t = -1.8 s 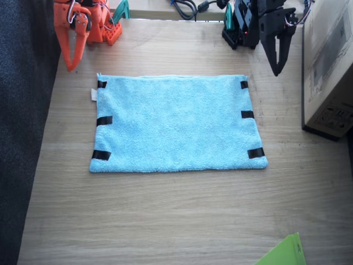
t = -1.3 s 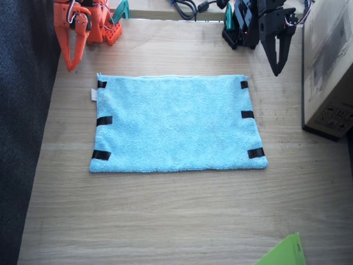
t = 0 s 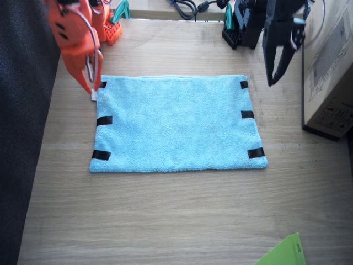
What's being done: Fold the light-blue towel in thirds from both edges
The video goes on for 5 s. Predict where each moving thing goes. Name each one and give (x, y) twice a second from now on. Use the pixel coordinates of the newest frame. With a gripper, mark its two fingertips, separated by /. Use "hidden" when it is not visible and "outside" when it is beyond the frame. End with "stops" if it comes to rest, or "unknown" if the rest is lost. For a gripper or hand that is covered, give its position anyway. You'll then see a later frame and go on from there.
left gripper: (90, 93)/(96, 91) (92, 97)/(100, 93) (93, 100)/(105, 95) (94, 101)/(107, 96) (94, 101)/(107, 96) (94, 101)/(107, 96) (95, 104)/(108, 99) (94, 106)/(108, 100) (94, 106)/(108, 101) (94, 107)/(108, 101) (97, 105)/(106, 101)
right gripper: (270, 86)/(272, 84) (261, 88)/(267, 88) (251, 90)/(262, 91) (247, 91)/(259, 94) (245, 93)/(257, 96) (244, 95)/(256, 98) (245, 96)/(256, 99) (245, 96)/(256, 99) (245, 95)/(255, 98) (244, 96)/(254, 99) (243, 97)/(250, 98)

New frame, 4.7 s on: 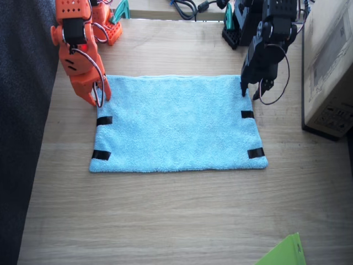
light-blue towel: (176, 124) (175, 124) (175, 124) (178, 124) (184, 123) (192, 124) (195, 123) stops
left gripper: (94, 107)/(108, 101) (99, 104)/(105, 101) (99, 104)/(105, 100) (109, 92)/(115, 88) (127, 82)/(131, 78) (150, 87)/(152, 83) (163, 94)/(166, 87) (169, 93)/(174, 83) (151, 91)/(161, 80) (125, 98)/(133, 91) (117, 104)/(122, 101)
right gripper: (243, 97)/(254, 100) (243, 97)/(247, 96) (243, 96)/(247, 96) (242, 95)/(246, 94) (241, 95)/(244, 94) (241, 95)/(245, 95) (241, 97)/(245, 96) (240, 97)/(244, 96) (239, 97)/(244, 96) (238, 92)/(242, 92) (230, 83)/(234, 83)

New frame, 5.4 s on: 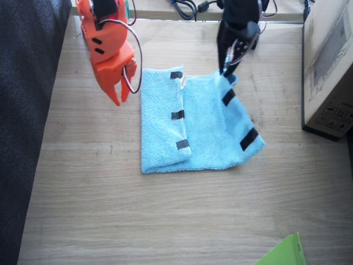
light-blue towel: (194, 121) (190, 121) (185, 121) (181, 119) stops
left gripper: (119, 106)/(124, 102) (117, 108)/(122, 104) (116, 108)/(121, 105) (115, 109)/(120, 105) (118, 108)/(123, 104) (120, 108)/(125, 104) (91, 103)/(95, 100) (63, 95)/(65, 94) (67, 81)/(70, 80) (66, 74)/(68, 73) (63, 69)/(66, 68)
right gripper: (221, 75)/(225, 76) (209, 77)/(213, 79) (197, 80)/(201, 83) (183, 81)/(186, 86) (181, 85)/(188, 96) (175, 82)/(182, 96) (253, 82)/(258, 88) (326, 86)/(329, 84) (283, 89)/(286, 88) (274, 84)/(276, 83) (273, 78)/(275, 76)

